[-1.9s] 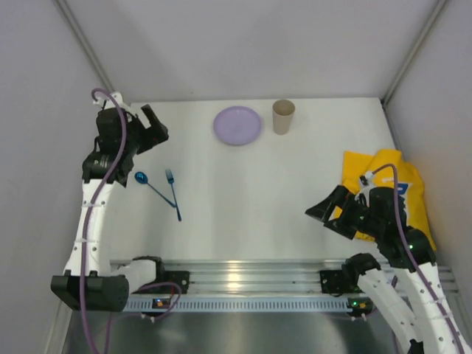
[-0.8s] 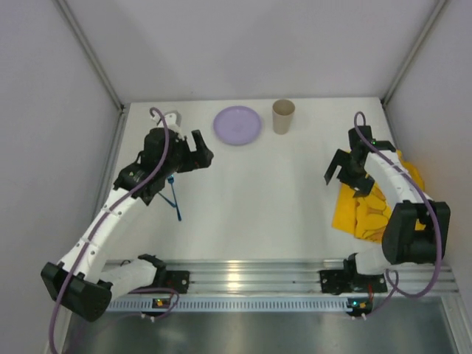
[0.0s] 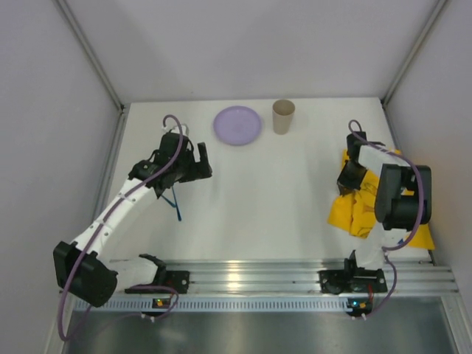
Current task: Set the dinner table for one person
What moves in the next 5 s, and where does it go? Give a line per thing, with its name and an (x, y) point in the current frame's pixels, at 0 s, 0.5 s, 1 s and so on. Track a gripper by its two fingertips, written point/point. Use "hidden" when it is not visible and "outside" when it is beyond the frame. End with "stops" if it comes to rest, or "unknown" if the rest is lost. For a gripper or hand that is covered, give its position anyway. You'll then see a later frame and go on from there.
yellow Pikachu placemat: (381, 200) (270, 209) (220, 209) (212, 208) (216, 208) (236, 208) (246, 210) (251, 208) (255, 206) stops
robot's left gripper: (186, 175)/(210, 170) (181, 169)/(207, 162) (170, 180)/(196, 173) (172, 180)/(198, 174) (170, 184)/(197, 178) (181, 201)/(205, 195) (196, 187)/(213, 184) (216, 181)/(216, 181) (186, 174)/(186, 174) (189, 171)/(190, 171) (171, 184)/(192, 173)
robot's right gripper: (342, 195)/(342, 195) (233, 189)/(244, 190) (248, 202)/(272, 207) (241, 212)/(264, 218) (247, 214)/(247, 215) (273, 191)/(274, 191) (283, 206)/(284, 206) (287, 207)/(288, 206) (321, 199)/(322, 199) (319, 201)/(328, 201) (311, 194)/(332, 195)

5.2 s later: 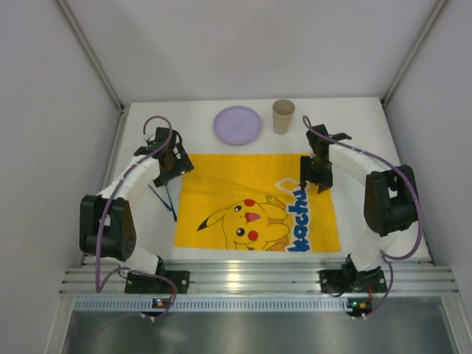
blue fork: (169, 195) (169, 195) (169, 195) (169, 194) (170, 190) (177, 178) (197, 195) (200, 199) stops
blue spoon: (151, 189) (151, 189) (151, 189) (151, 189) (151, 189) (151, 189) (151, 189) (151, 189) (151, 187) (150, 181) (151, 179)
robot's left gripper: (166, 183)/(188, 171) (157, 188)/(178, 176) (157, 190)/(178, 180) (161, 191)/(178, 185) (168, 188)/(168, 188) (172, 171)/(172, 171) (198, 185)/(198, 185) (186, 190)/(205, 186) (144, 201)/(158, 191) (144, 196)/(155, 186) (145, 190)/(156, 180)
robot's right gripper: (303, 190)/(318, 191) (290, 175)/(290, 175) (288, 170)/(288, 170) (289, 171)/(291, 172) (299, 163)/(304, 165) (307, 178)/(322, 181) (314, 194)/(329, 196) (319, 203)/(335, 205) (319, 202)/(335, 205) (320, 204)/(335, 206) (320, 207)/(335, 210)

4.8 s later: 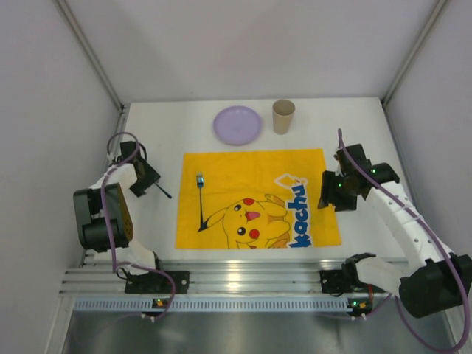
blue spoon: (151, 179) (151, 179) (155, 180) (184, 165) (221, 159) (242, 163) (299, 193) (301, 201) stops
robot's left gripper: (145, 192)/(156, 182) (144, 184)/(153, 176) (147, 172)/(147, 172) (179, 152)/(179, 152) (221, 148)/(221, 148) (220, 157)/(244, 147) (192, 167)/(217, 157) (191, 176)/(216, 166) (190, 161)/(212, 151) (204, 139)/(221, 130) (222, 132)/(222, 132)
robot's right gripper: (320, 206)/(335, 209) (320, 207)/(335, 210) (318, 206)/(334, 210) (251, 188)/(273, 187) (220, 184)/(238, 185) (238, 189)/(238, 189) (295, 214)/(296, 214) (299, 222)/(302, 223) (308, 210)/(316, 211) (303, 195)/(312, 197) (300, 184)/(308, 186)

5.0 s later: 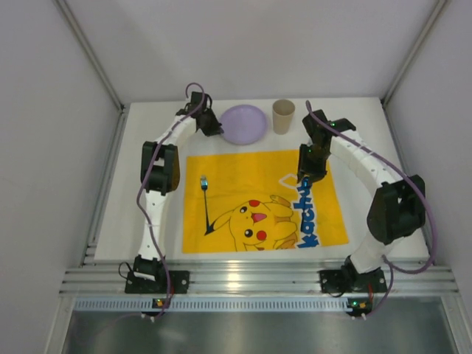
purple plate: (243, 125) (248, 122) (251, 186) (251, 199) stops
beige cup: (283, 117) (283, 117) (283, 117) (282, 117) (282, 116) (289, 115) (289, 137) (290, 150) stops
robot's left gripper: (222, 132)/(222, 132) (223, 128)/(223, 128) (219, 196)/(237, 191) (217, 182)/(239, 177) (200, 177)/(221, 170) (200, 179)/(221, 171) (198, 177)/(219, 169) (194, 174)/(216, 166) (193, 174)/(216, 166) (180, 167)/(204, 158) (157, 175)/(182, 167)
robot's right gripper: (299, 181)/(308, 183) (304, 137)/(312, 140) (299, 113)/(306, 119) (290, 99)/(297, 105) (290, 120)/(290, 120) (297, 117)/(297, 118) (299, 151)/(300, 151) (298, 150)/(303, 151) (287, 143)/(312, 146) (312, 153)/(341, 154) (316, 199)/(342, 200)

